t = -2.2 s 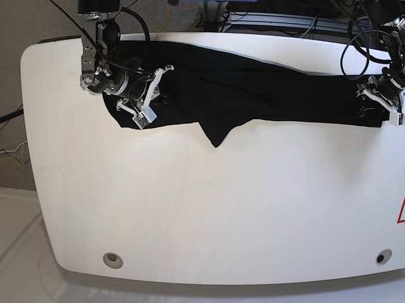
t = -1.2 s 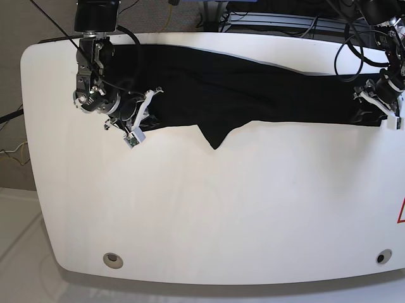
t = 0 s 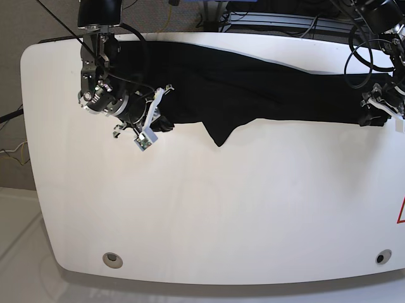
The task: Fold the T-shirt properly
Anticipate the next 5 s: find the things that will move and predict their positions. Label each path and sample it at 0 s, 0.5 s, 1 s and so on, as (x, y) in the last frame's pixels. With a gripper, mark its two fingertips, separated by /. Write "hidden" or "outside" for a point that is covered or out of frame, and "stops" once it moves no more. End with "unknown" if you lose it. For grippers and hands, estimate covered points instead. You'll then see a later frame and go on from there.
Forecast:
black T-shirt: (228, 90) (228, 90) (228, 90) (228, 90) (228, 90) (225, 94) (221, 101) stops
robot's left gripper: (378, 125)/(364, 127) (378, 125)/(364, 126) (402, 135)/(387, 136) (400, 133)/(385, 135) (397, 128)/(381, 130) (394, 127)/(377, 127) (393, 126)/(376, 127) (395, 126)/(380, 128) (397, 118)/(381, 119) (395, 117)/(379, 118) (393, 116)/(377, 117)
robot's right gripper: (170, 129)/(168, 130) (143, 123)/(141, 124) (127, 128)/(123, 130) (162, 136)/(137, 150) (192, 117)/(177, 125) (173, 107)/(173, 108) (173, 131)/(168, 134) (179, 122)/(177, 123) (172, 121)/(171, 121) (181, 121)/(180, 122) (182, 113)/(180, 114)

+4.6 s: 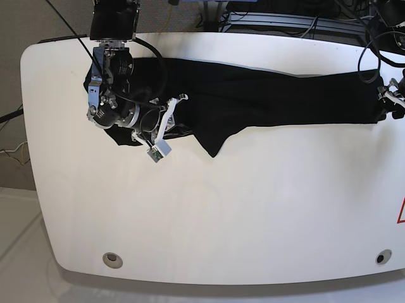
robot's left gripper: (395, 118)/(379, 119) (394, 117)/(378, 118) (392, 115)/(376, 116) (382, 111)/(366, 113) (400, 110)/(383, 110) (404, 99)/(380, 101) (403, 95)/(380, 98) (404, 94)/(382, 97) outside/(383, 96) outside/(383, 99) (396, 98)/(372, 100)
robot's right gripper: (188, 127)/(187, 128) (182, 111)/(180, 112) (180, 107)/(179, 109) (180, 115)/(178, 117) (180, 116)/(179, 117) (180, 116)/(179, 117) (181, 115)/(179, 116) (169, 107)/(168, 108) (172, 109)/(172, 109) stops

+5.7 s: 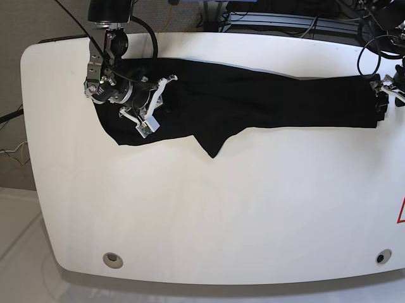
black T-shirt: (219, 102) (219, 102) (218, 101) (216, 100) (208, 100) (201, 101) (194, 101) (189, 101) (185, 101) (180, 101) (177, 101)
robot's left gripper: (393, 104)/(370, 109) (371, 115)/(348, 119) (359, 113)/(346, 115) (352, 110)/(350, 110) (334, 110)/(331, 110) (304, 131)/(302, 130) (273, 141)/(270, 140) (250, 143)/(247, 141) (220, 156)/(217, 155) (205, 141)/(202, 139) (197, 129)/(194, 127)

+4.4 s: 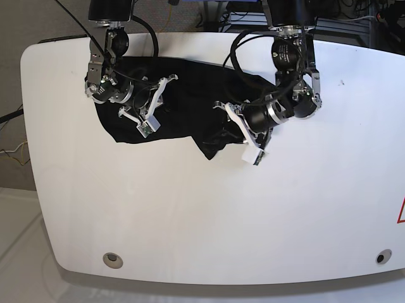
robot's left gripper: (209, 143)/(206, 142) (196, 127)/(194, 126) (190, 134)/(187, 133) (177, 124)/(174, 122) (187, 133)/(161, 118) (190, 139)/(162, 120) (227, 140)/(198, 126) (246, 136)/(223, 126) (235, 128)/(235, 128) (237, 120)/(237, 120) (229, 107)/(228, 107)

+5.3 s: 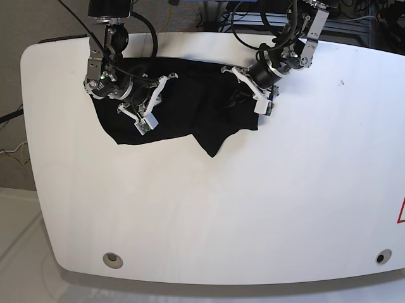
robot's right gripper: (172, 106)/(172, 107) (153, 118)/(153, 118) (137, 121)/(122, 128) (155, 139)/(154, 139) (204, 125)/(204, 125) (211, 112)/(211, 112) (185, 101)/(184, 102) (128, 112)/(127, 113) (95, 120)/(94, 120) (106, 107)/(78, 110) (113, 98)/(89, 102)

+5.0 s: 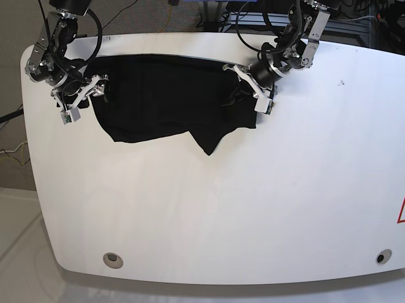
black T-shirt: (175, 97) (175, 97) (177, 98) (178, 99) (180, 100) (190, 101) (201, 101) (208, 102) (215, 103) (219, 104) (220, 105)
robot's left gripper: (228, 103)/(228, 103) (229, 103)/(228, 103) (229, 104)/(228, 104) (229, 105)/(228, 104) (229, 105)/(228, 104) (229, 105)/(228, 105) (229, 105)/(228, 104) (229, 105)/(228, 104) (229, 105)/(228, 104) (229, 105)/(228, 105) (238, 112)/(237, 112)
robot's right gripper: (113, 98)/(89, 102) (119, 104)/(98, 106) (136, 102)/(118, 106) (129, 100)/(128, 101) (125, 114)/(123, 114) (133, 119)/(131, 120) (169, 119)/(167, 120) (191, 117)/(189, 118) (222, 112)/(220, 113) (233, 113)/(231, 114) (232, 114)/(230, 116)

